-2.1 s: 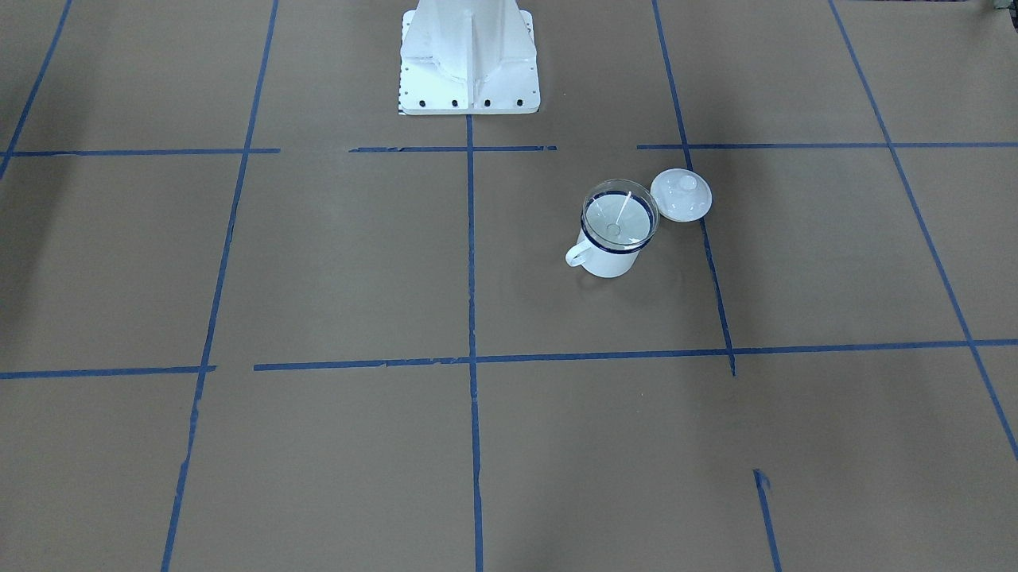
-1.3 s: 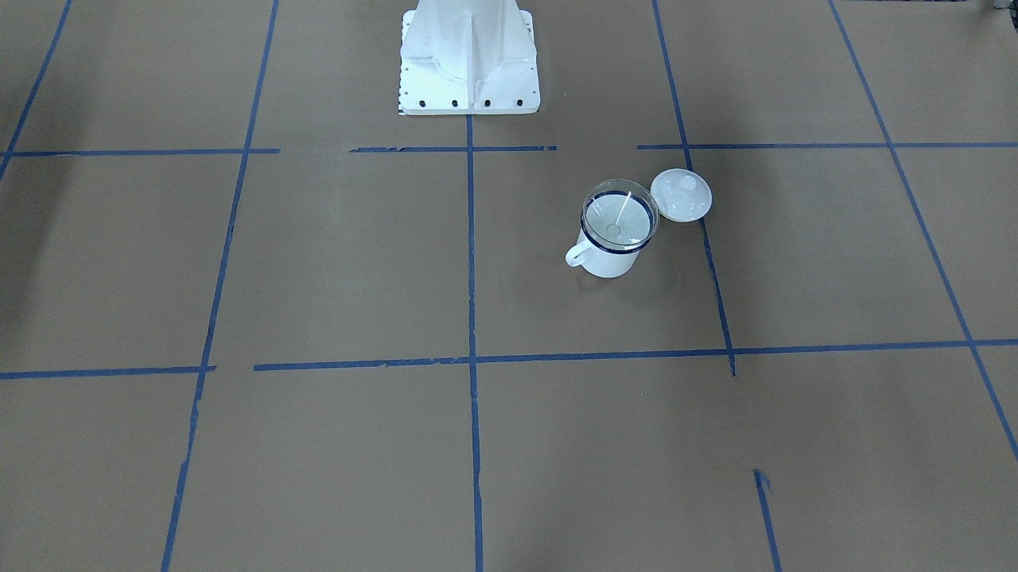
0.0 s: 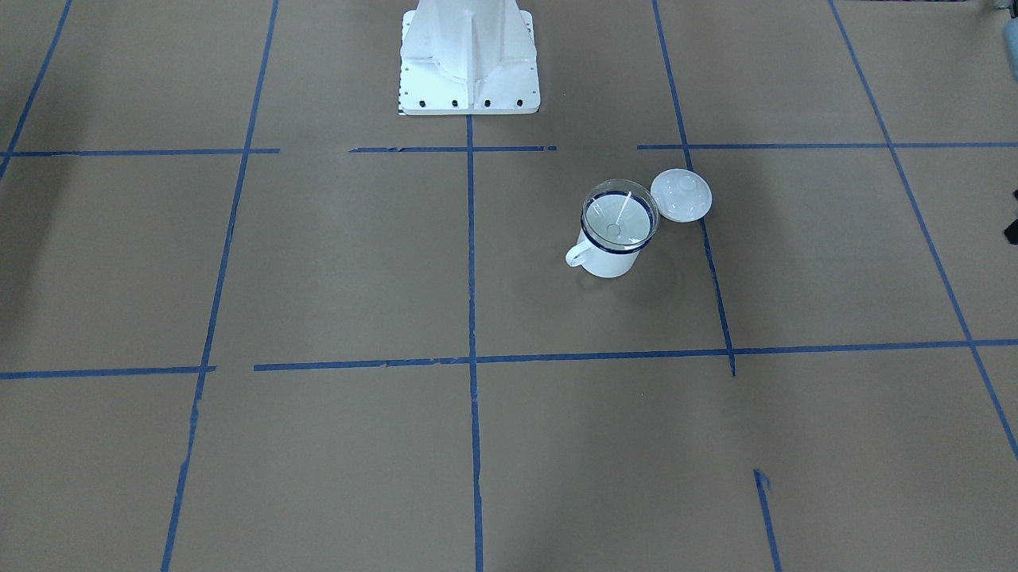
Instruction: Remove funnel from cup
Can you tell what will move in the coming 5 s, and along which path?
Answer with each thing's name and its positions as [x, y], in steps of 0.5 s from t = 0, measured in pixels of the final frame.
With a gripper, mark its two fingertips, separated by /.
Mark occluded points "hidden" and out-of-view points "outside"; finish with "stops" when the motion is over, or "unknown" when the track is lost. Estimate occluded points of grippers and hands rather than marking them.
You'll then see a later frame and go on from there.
clear plastic funnel: [619, 218] [619, 218] [619, 218] [619, 218] [619, 218] [620, 215] [624, 200] [628, 185] [644, 243] [664, 338] [682, 423]
robot's left gripper: outside/[1011, 241] [879, 236]/[818, 227] [709, 223]/[650, 223] [643, 223]/[586, 231] [623, 226]/[575, 233] [604, 226]/[572, 230] [586, 225]/[584, 225] [590, 191]/[587, 192] [607, 191]/[605, 191] [629, 308]/[628, 309] [685, 433]/[685, 434]

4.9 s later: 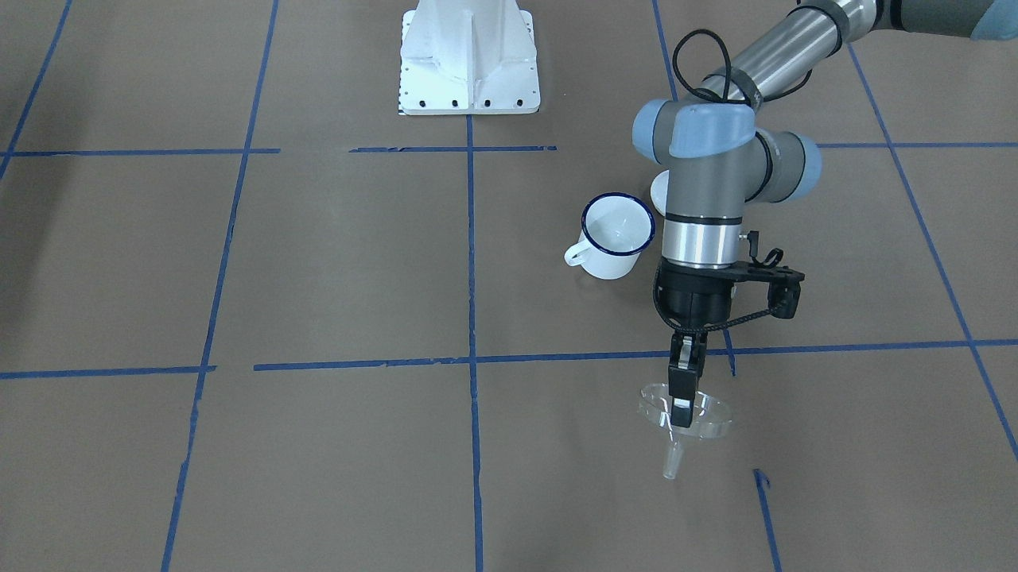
clear plastic funnel: [682, 421] [682, 436] [682, 447] stops
robot's left gripper: [680, 424]/[680, 425] [684, 455]/[684, 456] [683, 451]/[681, 457] [686, 415]/[667, 441] [713, 321]/[673, 332] [776, 202]/[718, 205] [756, 159]/[701, 161] [725, 183]/[675, 183] [714, 178]/[666, 178] [707, 177]/[663, 178] [703, 179]/[660, 179]

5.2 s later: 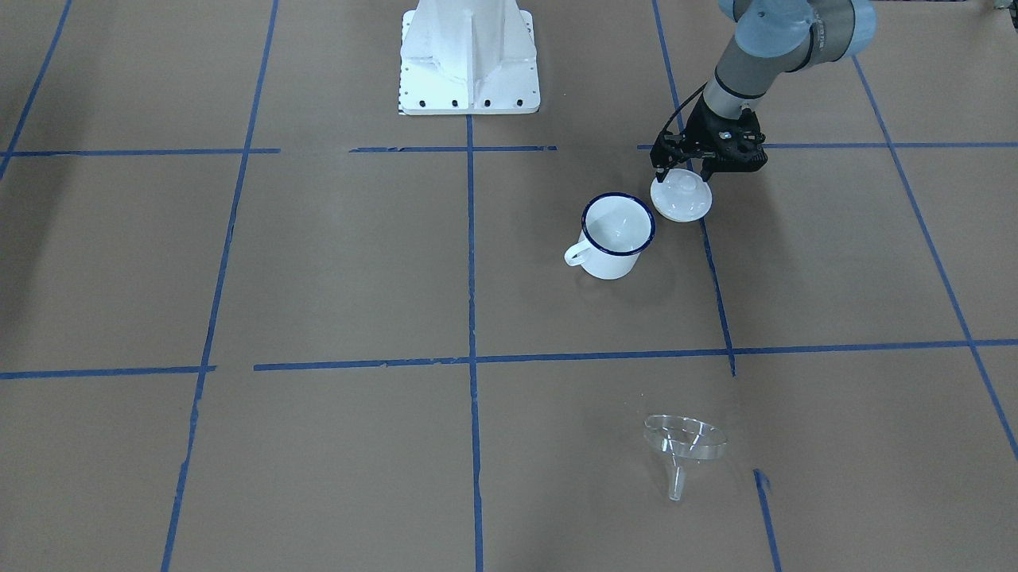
white round lid: [681, 195] [681, 195] [681, 195] [681, 195] [681, 195] [681, 195] [681, 195] [694, 188] [711, 177] [714, 175] [677, 196]
robot's left gripper: [701, 180]/[660, 181] [701, 182]/[664, 183] [707, 186]/[670, 188] [709, 190]/[673, 191] [706, 191]/[670, 193] [706, 191]/[672, 192] [703, 190]/[673, 192] [697, 191]/[680, 192] [723, 180]/[704, 181] [728, 163]/[708, 165] [662, 193]/[640, 196]

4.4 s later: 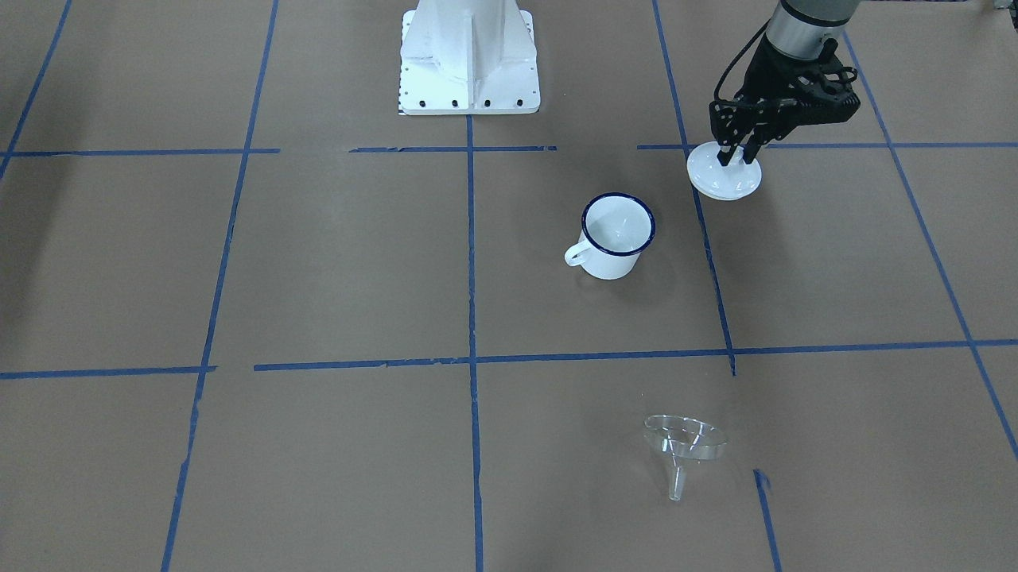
white round lid: [724, 170] [687, 191] [650, 211] [627, 221] [622, 217] stops
robot's left gripper: [741, 163]/[721, 165] [672, 184]/[650, 187] [651, 215]/[630, 217] [643, 215]/[622, 218] [638, 211]/[618, 214] [636, 210]/[615, 213] [636, 211]/[615, 214] [635, 213]/[615, 217] [635, 215]/[613, 218] [653, 211]/[601, 217] [781, 214]/[716, 208]

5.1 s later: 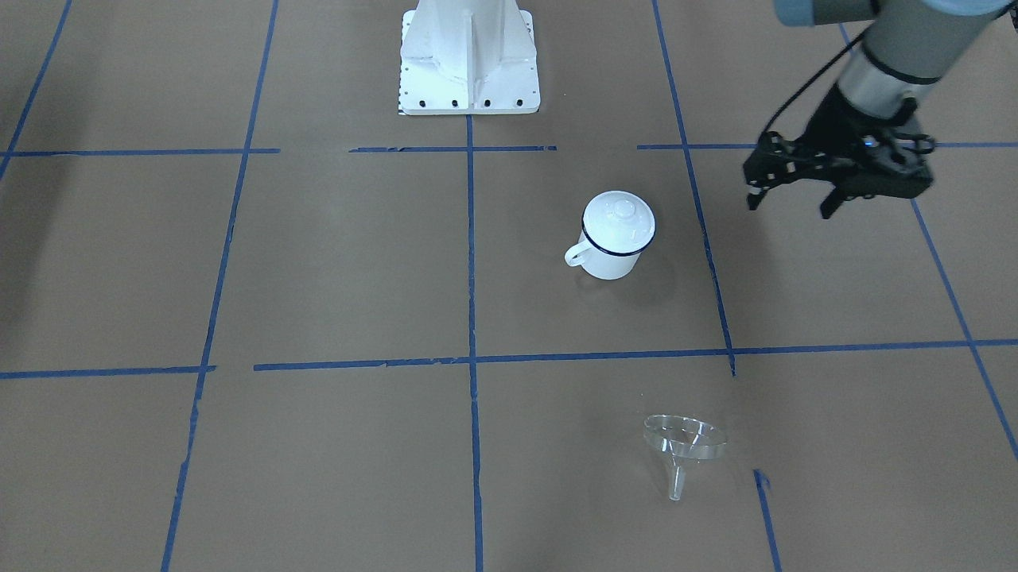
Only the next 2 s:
robot's left gripper: [818, 216]/[751, 208] outside/[992, 183] outside stops

